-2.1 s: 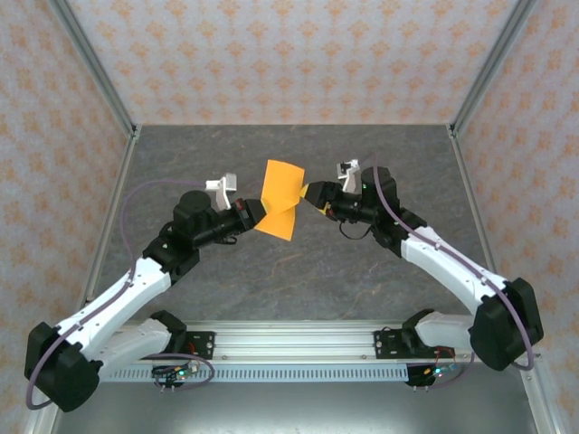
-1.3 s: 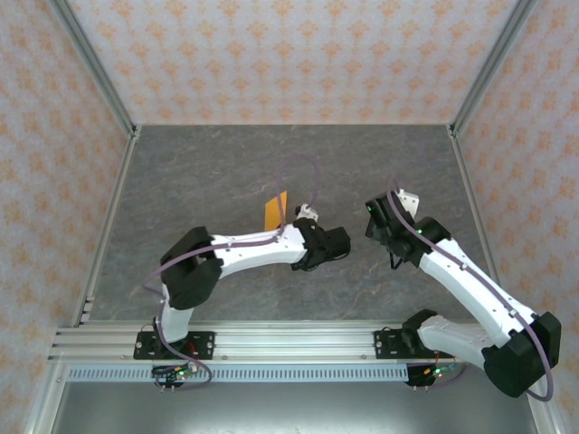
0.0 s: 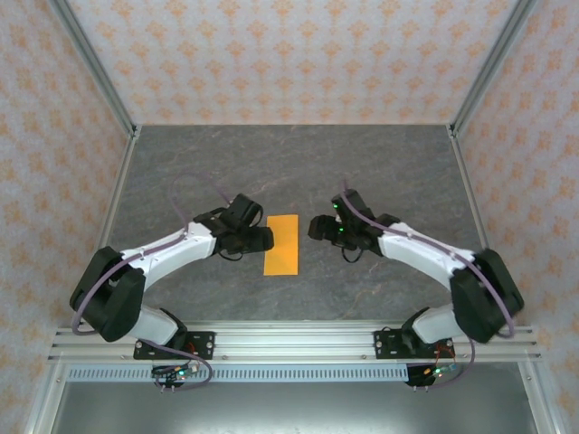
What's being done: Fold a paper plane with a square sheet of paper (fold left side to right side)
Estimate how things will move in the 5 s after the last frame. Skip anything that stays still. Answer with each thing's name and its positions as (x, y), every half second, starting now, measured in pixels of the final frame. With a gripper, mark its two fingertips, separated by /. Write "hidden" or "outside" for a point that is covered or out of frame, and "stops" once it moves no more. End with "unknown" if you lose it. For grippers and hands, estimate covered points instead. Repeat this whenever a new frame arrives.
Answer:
robot's left gripper: (247, 244)/(268, 242) (256, 243)/(275, 238) (259, 250)/(277, 244) (262, 252)/(279, 245) (265, 250)/(278, 245) (269, 248)/(277, 245) (273, 246)/(274, 246) (275, 245)/(275, 245) (274, 247)/(274, 246) (273, 247)/(274, 247) (263, 249)/(273, 244)
robot's right gripper: (314, 230)/(335, 237) (278, 215)/(296, 221) (279, 219)/(297, 224) (280, 219)/(297, 224) (280, 220)/(297, 224) (280, 220)/(297, 224) (285, 221)/(307, 222) (279, 271)/(301, 258) (268, 266)/(284, 253) (275, 261)/(278, 259) (276, 263)/(276, 263)

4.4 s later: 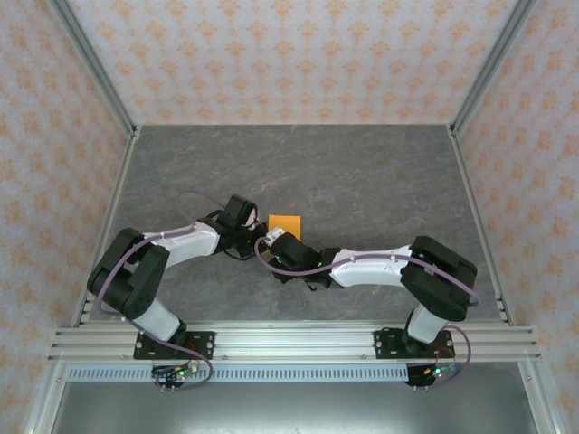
robot's left gripper: (273, 247)/(274, 247) (270, 248)/(274, 246) (257, 231)/(266, 227) (285, 225)/(290, 223) (289, 229)/(293, 229) stops
robot's right gripper: (274, 261)/(278, 258) (276, 262)/(276, 262) (277, 266)/(277, 266) (279, 263)/(279, 263) (282, 259)/(282, 259) (288, 257)/(288, 257) (290, 257)/(291, 257) (292, 257)/(292, 257) (292, 257)/(292, 257) (283, 254)/(288, 252) (282, 258)/(288, 256)

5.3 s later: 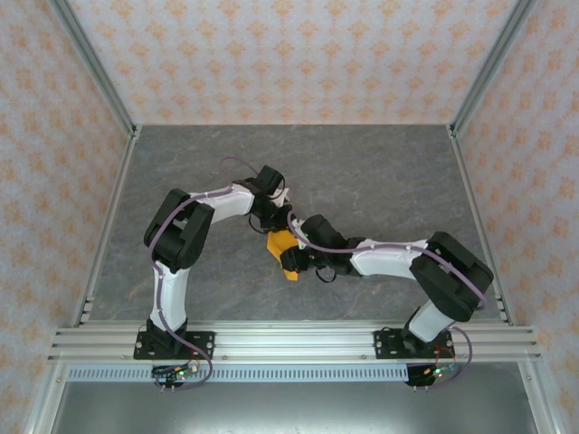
robot's left gripper: (292, 231)/(295, 230) (292, 231)/(295, 230) (292, 231)/(295, 230) (292, 231)/(295, 230) (292, 231)/(295, 230) (292, 231)/(295, 230) (292, 231)/(295, 230) (292, 231)/(295, 230) (289, 224)/(296, 222) (268, 220)/(269, 219) (287, 242)/(287, 242)
robot's right gripper: (282, 260)/(287, 258) (281, 261)/(287, 259) (285, 264)/(289, 263) (290, 255)/(290, 255) (293, 258)/(293, 258) stops

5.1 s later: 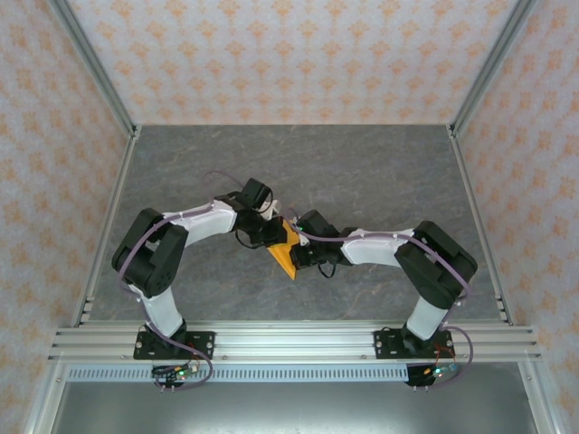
robot's left gripper: (286, 243)/(286, 243) (281, 254)/(281, 254) (281, 254)/(281, 254) (281, 254)/(281, 254) (281, 254)/(281, 254) (281, 254)/(281, 254) (281, 254)/(281, 254) (281, 254)/(281, 254) (281, 254)/(282, 253) (279, 261)/(279, 260) (285, 262)/(285, 262)
robot's right gripper: (294, 258)/(294, 258) (294, 258)/(294, 258) (292, 254)/(300, 253) (278, 262)/(286, 262) (279, 269)/(286, 270) (280, 271)/(287, 272) (290, 278)/(296, 280) (291, 271)/(291, 271) stops

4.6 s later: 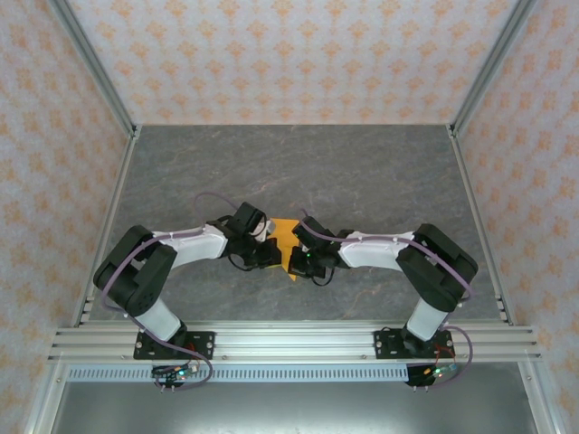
robot's left gripper: (281, 263)/(281, 263) (285, 263)/(285, 263) (284, 264)/(284, 264) (273, 252)/(273, 252) (268, 245)/(268, 245) (256, 234)/(258, 233) (254, 242)/(264, 235) (262, 246)/(273, 238) (267, 245)/(278, 237) (270, 245)/(281, 237) (271, 239)/(282, 232)
robot's right gripper: (293, 272)/(293, 272) (292, 272)/(293, 272) (293, 273)/(293, 273) (292, 272)/(293, 272) (292, 271)/(292, 271) (296, 274)/(296, 274) (303, 256)/(314, 255) (286, 265)/(299, 260) (287, 265)/(302, 259) (291, 262)/(306, 256) (287, 258)/(302, 252)

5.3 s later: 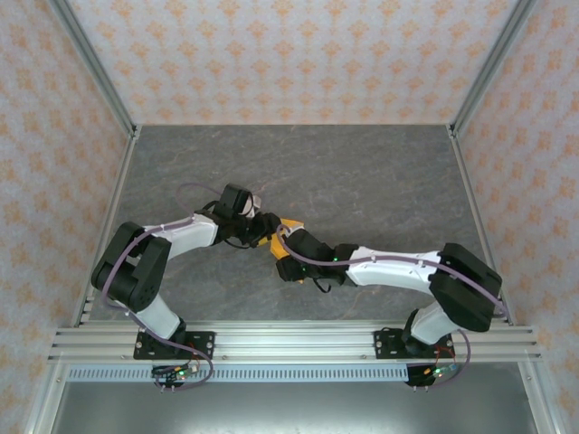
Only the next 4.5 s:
robot's left gripper: (272, 238)/(282, 230) (272, 236)/(283, 229) (274, 235)/(285, 227) (275, 233)/(286, 226) (266, 227)/(279, 220) (260, 245)/(270, 240) (270, 250)/(275, 247) (281, 248)/(287, 245) stops
robot's right gripper: (283, 265)/(297, 259) (284, 265)/(298, 258) (286, 263)/(301, 256) (290, 261)/(298, 257) (290, 262)/(290, 262) (291, 265)/(291, 265) (293, 264)/(293, 264) (293, 264)/(293, 264) (294, 262)/(294, 262) (294, 259)/(295, 259)

